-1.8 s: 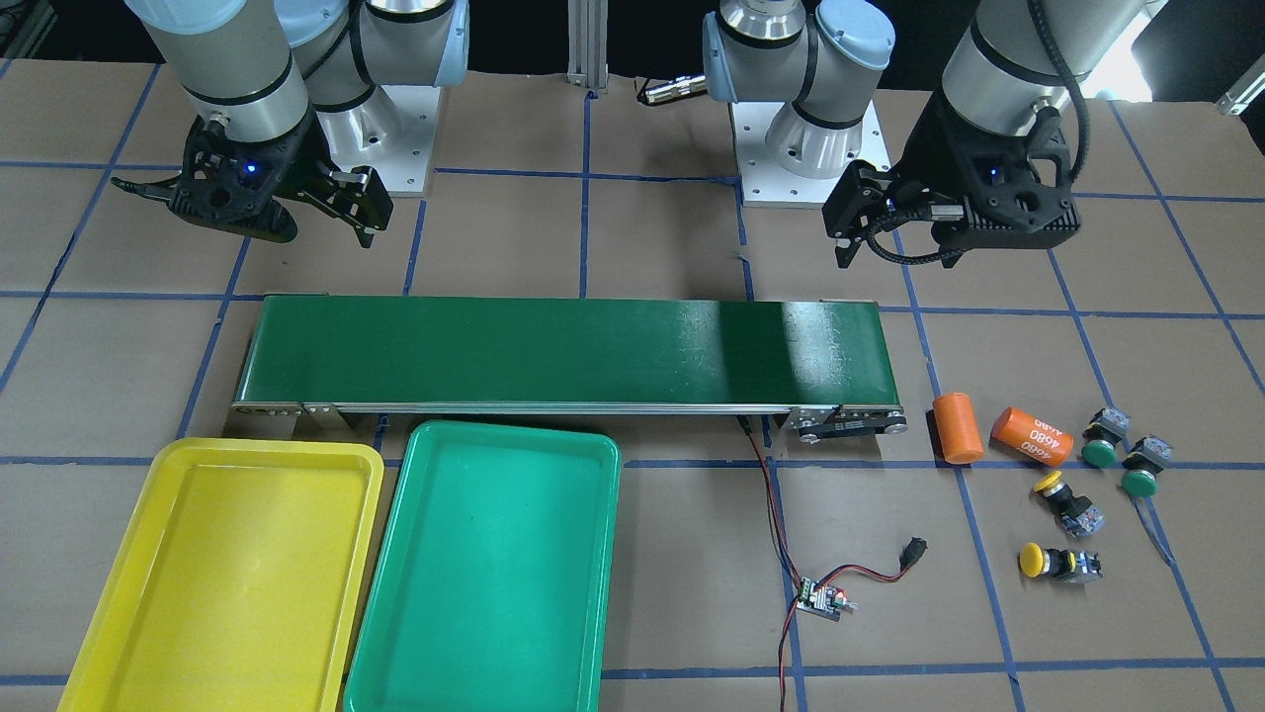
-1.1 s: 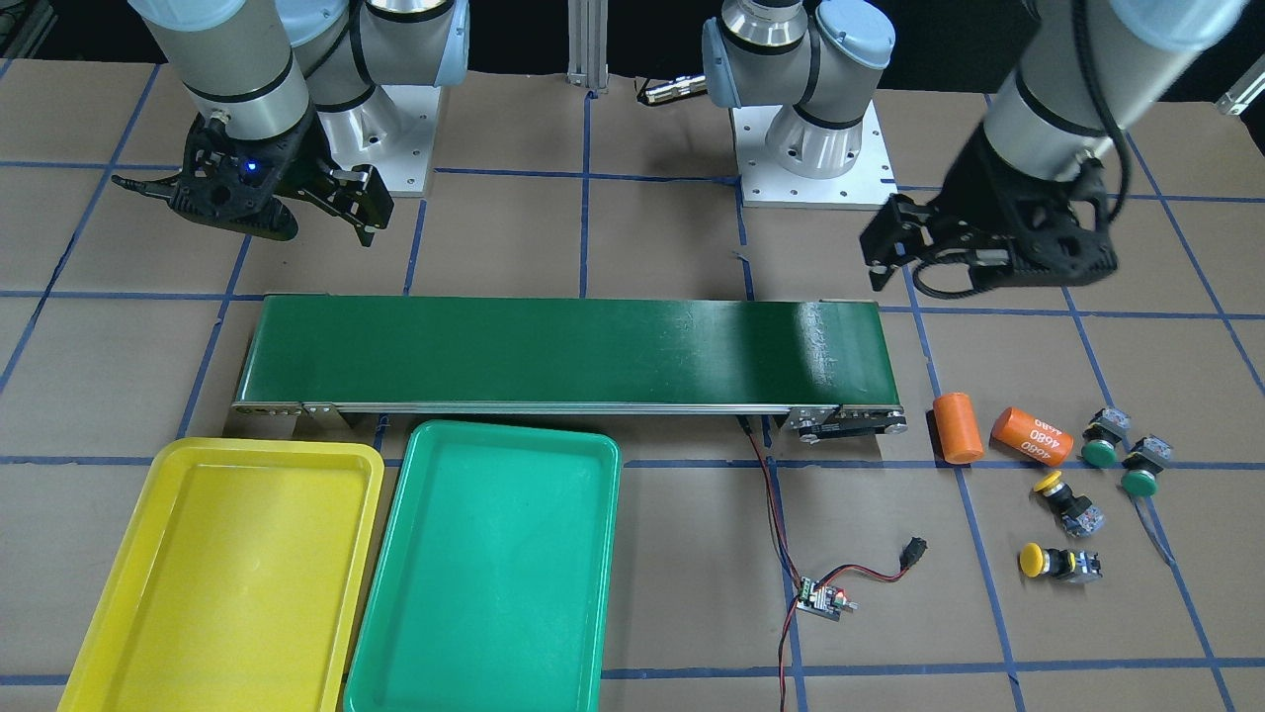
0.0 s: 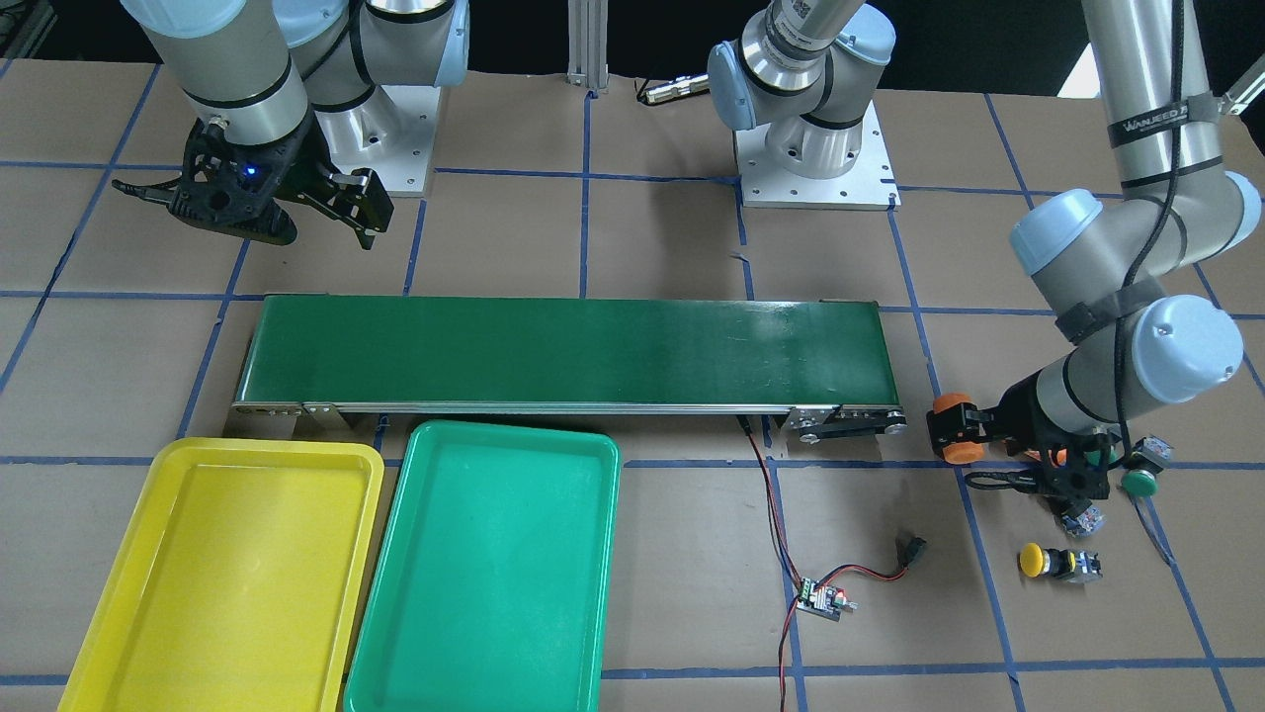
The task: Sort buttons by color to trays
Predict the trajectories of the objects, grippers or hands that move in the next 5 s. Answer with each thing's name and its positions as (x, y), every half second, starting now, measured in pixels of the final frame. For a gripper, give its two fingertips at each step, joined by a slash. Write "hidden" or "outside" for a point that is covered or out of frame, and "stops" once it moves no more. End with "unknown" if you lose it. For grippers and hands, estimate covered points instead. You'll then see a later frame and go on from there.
plain orange cylinder: (957, 427) (957, 427) (946, 414) (933, 399) (905, 383) (847, 363) (794, 344) (784, 343) (774, 342) (761, 343) (747, 344)
robot's left gripper: (1005, 449)/(937, 443) (990, 448)/(926, 436) (973, 445)/(928, 436) (977, 436)/(941, 423) (913, 394)/(882, 369) (819, 360)/(800, 330) (809, 360)/(792, 322) (870, 370)/(831, 316) (1030, 408)/(964, 365) (1085, 437)/(1013, 405) (1082, 451)/(1021, 405)

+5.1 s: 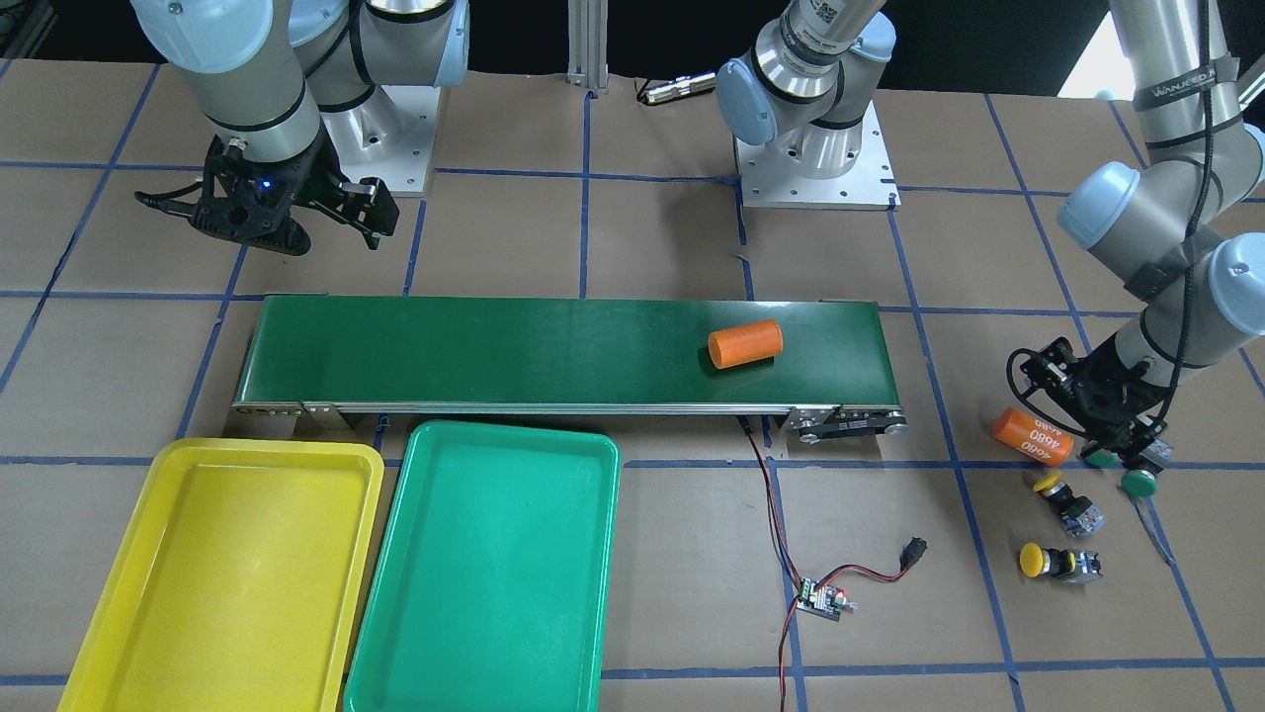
plain orange cylinder: (745, 344) (731, 344) (717, 344) (703, 344) (689, 344) (675, 344) (661, 344) (647, 344) (633, 344) (618, 344) (602, 344)
orange cylinder with white lettering: (1032, 437) (1032, 437) (1032, 437) (1030, 437) (1028, 437) (1027, 433) (1026, 430) (1002, 417) (972, 401) (926, 381) (836, 351)
robot's left gripper: (1079, 452)/(1021, 402) (1065, 444)/(1026, 385) (1060, 453)/(1030, 393) (1059, 457)/(1033, 396) (1038, 460)/(1019, 399) (1027, 459)/(1011, 399) (1021, 461)/(1006, 405) (1022, 451)/(1013, 418) (1016, 431)/(1002, 398) (907, 403)/(894, 369) (819, 365)/(809, 333)

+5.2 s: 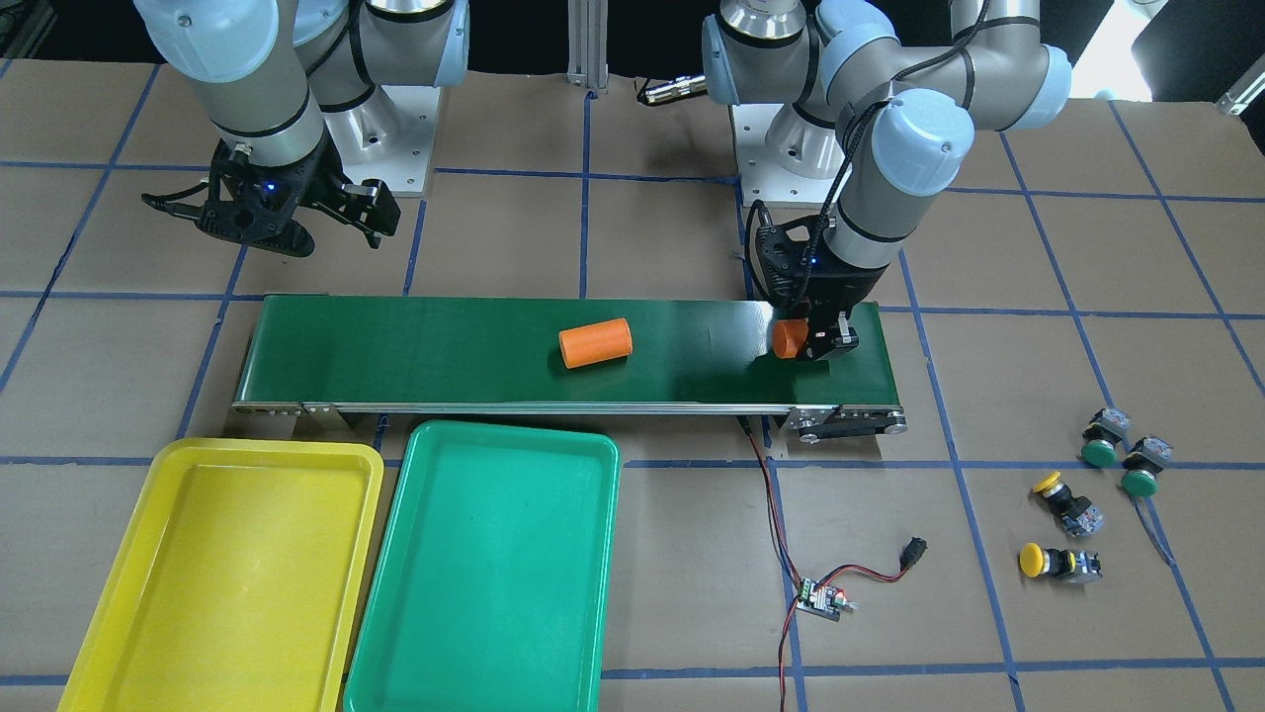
plain orange cylinder: (595, 344) (582, 344) (570, 344) (554, 344) (534, 344) (519, 344) (506, 344) (492, 344) (479, 344) (465, 344) (451, 342)
orange cylinder with white lettering: (798, 338) (786, 341) (774, 344) (757, 346) (738, 346) (724, 346) (712, 346) (699, 346) (686, 346) (672, 344) (660, 344)
yellow push button: (1069, 504) (1069, 504) (1069, 504) (1069, 504) (1069, 504) (1069, 504) (1070, 499) (1071, 494) (1040, 457) (962, 371) (848, 339)
robot's left gripper: (803, 358)/(793, 326) (819, 369)/(796, 311) (966, 418)/(919, 358) (1101, 483)/(1038, 426) (1115, 524)/(1051, 471) (1099, 530)/(1040, 478) (1091, 529)/(1034, 478) (1086, 524)/(1039, 481) (1078, 467)/(1027, 430) (977, 380)/(922, 357) (874, 340)/(820, 332)

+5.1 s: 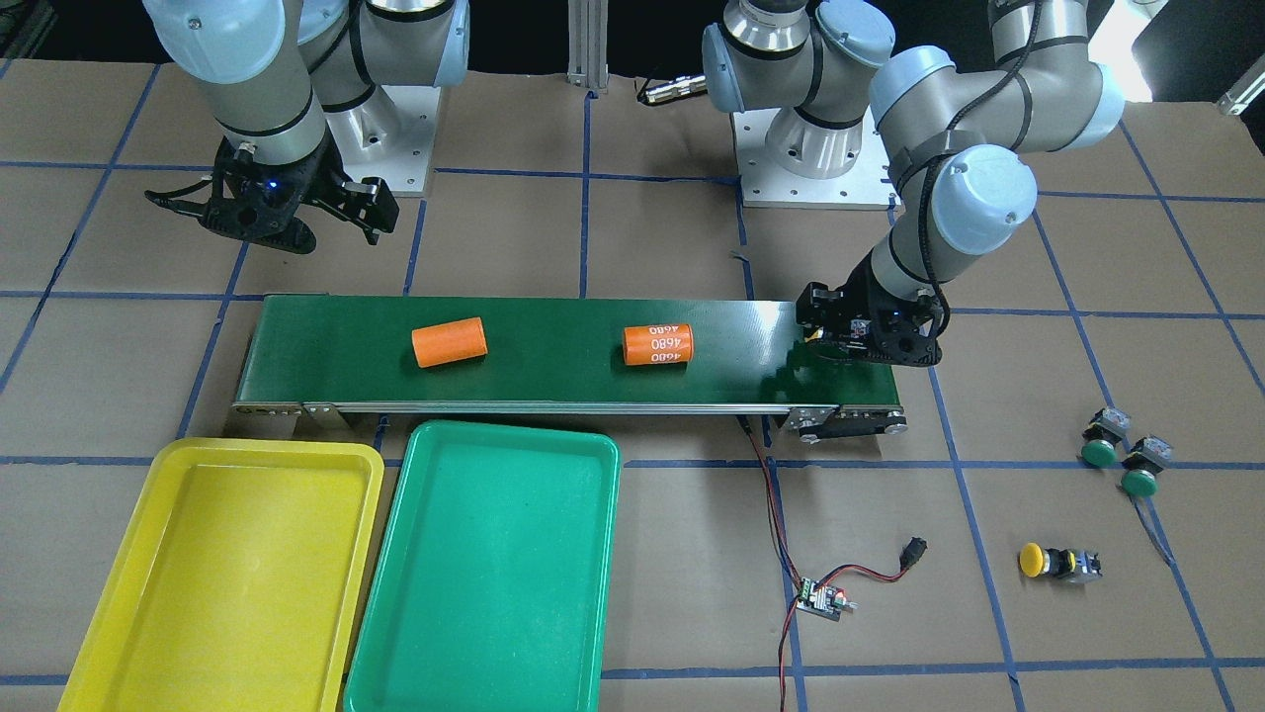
plain orange cylinder: (449, 342) (435, 342) (421, 342) (407, 342) (393, 342) (382, 342) (370, 342) (356, 341) (343, 340) (329, 340) (316, 340)
orange cylinder with white lettering: (658, 344) (645, 344) (632, 344) (618, 344) (605, 344) (593, 344) (581, 344) (568, 344) (555, 344) (542, 344) (529, 344)
yellow push button: (832, 334) (819, 343) (806, 352) (793, 353) (781, 354) (770, 353) (759, 352) (746, 352) (733, 352) (721, 352) (709, 352)
yellow push button: (1059, 564) (1059, 564) (1059, 564) (1059, 564) (1059, 564) (1059, 564) (1059, 564) (1061, 561) (1014, 514) (944, 446) (873, 379)
robot's left gripper: (864, 337)/(810, 331) (846, 351)/(787, 348) (871, 366)/(801, 363) (1009, 456)/(931, 453) (1103, 556)/(1025, 548) (1101, 575)/(1027, 564) (1103, 573)/(1030, 562) (1092, 571)/(1023, 560) (1066, 526)/(1008, 521) (958, 405)/(900, 403) (870, 348)/(815, 347)
robot's right gripper: (371, 237)/(290, 218) (371, 238)/(289, 219) (370, 240)/(288, 221) (370, 240)/(289, 221) (371, 240)/(290, 222) (369, 250)/(286, 232) (366, 261)/(282, 243) (375, 272)/(290, 258) stops

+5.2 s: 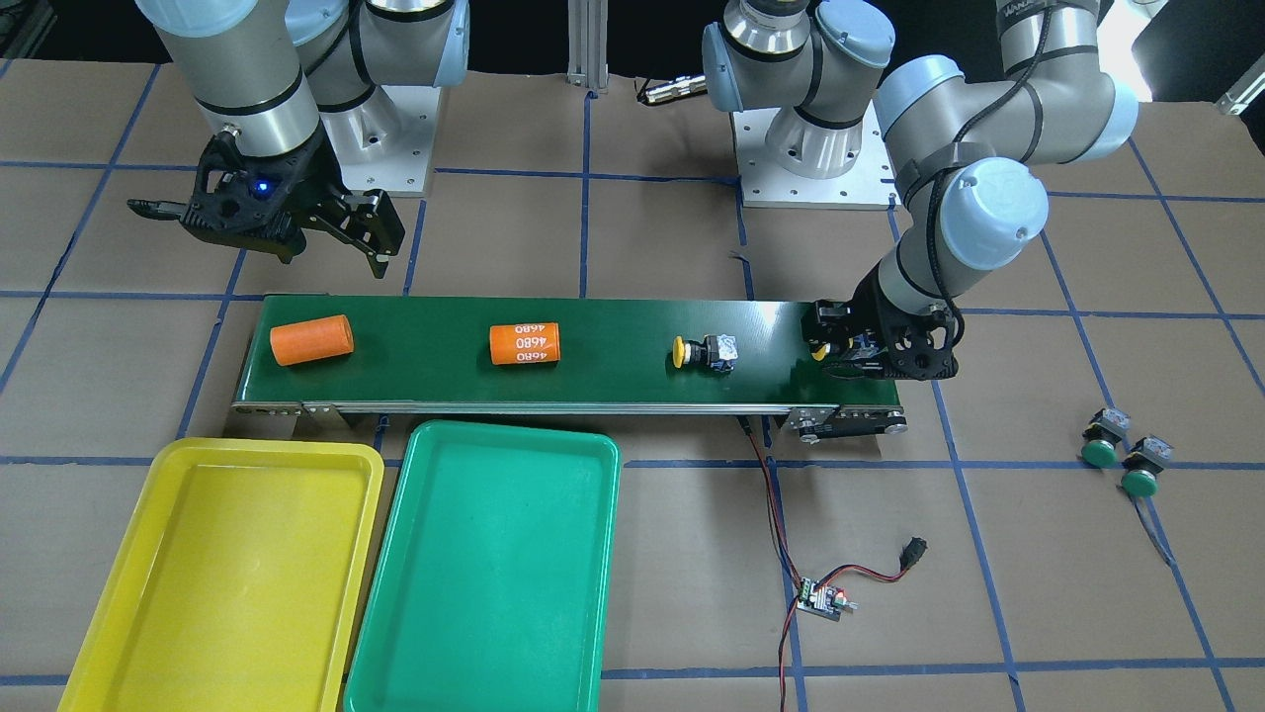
plain orange cylinder: (310, 340) (291, 339) (272, 338) (257, 338) (236, 347) (194, 374) (154, 401) stops
orange cylinder with white lettering: (524, 344) (506, 344) (488, 344) (472, 344) (460, 344) (444, 343) (426, 342) (412, 342) (398, 342) (383, 342) (368, 342)
yellow push button: (704, 352) (687, 352) (670, 352) (656, 352) (643, 352) (627, 352) (610, 352) (597, 352) (583, 352) (569, 352) (555, 352)
yellow push button: (844, 350) (829, 352) (814, 354) (800, 354) (788, 354) (773, 354) (756, 354) (744, 354) (732, 354) (717, 354) (702, 354)
green push button: (1103, 437) (1103, 437) (1103, 437) (1103, 437) (1103, 437) (1103, 437) (1103, 435) (1102, 431) (1089, 423) (983, 390) (877, 356)
robot's left gripper: (860, 345)/(807, 345) (893, 355)/(824, 356) (975, 381)/(904, 386) (1106, 425)/(1037, 421) (1156, 446)/(1086, 428) (1140, 444)/(1074, 421) (1122, 452)/(1059, 426) (1111, 451)/(1063, 430) (1101, 428)/(1070, 417) (1009, 389)/(976, 384) (870, 354)/(837, 356)
robot's right gripper: (378, 271)/(294, 257) (377, 271)/(293, 256) (377, 270)/(293, 256) (377, 270)/(294, 255) (378, 270)/(295, 255) (375, 267)/(290, 253) (376, 265)/(291, 251) (373, 263)/(305, 226) (413, 239)/(371, 187) (441, 271)/(416, 212) (484, 338)/(464, 277)

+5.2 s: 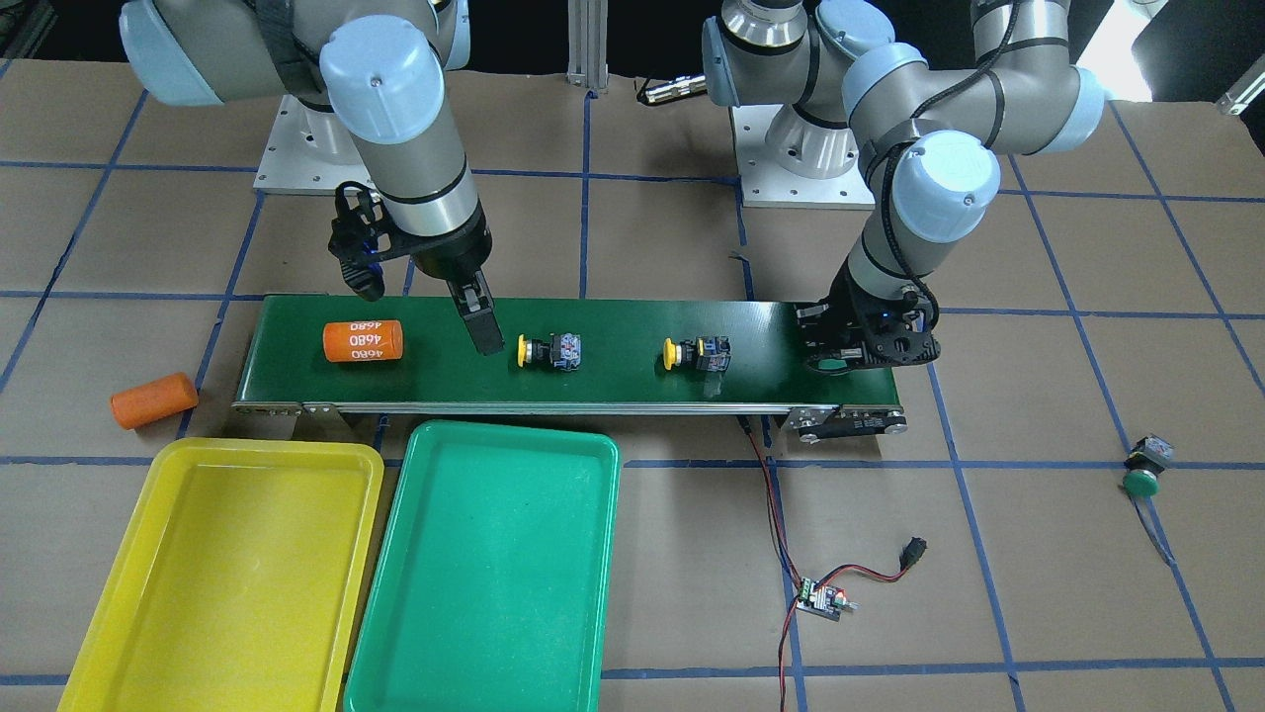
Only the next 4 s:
orange cylinder with white lettering: (362, 342) (346, 341) (331, 341) (318, 340) (309, 340) (293, 340) (275, 340) (262, 343) (235, 353)
yellow push button: (550, 352) (534, 352) (518, 352) (507, 352) (500, 353) (385, 419) (236, 512) (225, 534) (240, 544)
yellow push button: (696, 354) (681, 354) (666, 354) (654, 354) (646, 354) (631, 354) (614, 354) (604, 354) (586, 354)
green push button: (832, 342) (810, 343) (788, 344) (773, 344) (765, 344) (751, 344) (735, 344) (725, 344) (708, 344)
green push button: (1144, 465) (1144, 465) (1144, 465) (1144, 465) (1144, 465) (1144, 465) (1146, 465) (1137, 456) (1089, 413)
robot's left gripper: (833, 346)/(801, 349) (822, 343)/(778, 350) (915, 361)/(848, 376) (1082, 413)/(1015, 422) (1178, 459)/(1107, 448) (1199, 478)/(1130, 448) (1180, 488)/(1116, 452) (1160, 478)/(1131, 462) (1129, 424)/(1098, 412)
robot's right gripper: (501, 358)/(481, 298) (514, 377)/(493, 316) (520, 382)/(498, 322) (516, 372)/(500, 328) (494, 372)/(482, 344) (335, 467)/(321, 436) (239, 537)/(225, 506) (235, 551)/(209, 490) (304, 436)/(264, 376)

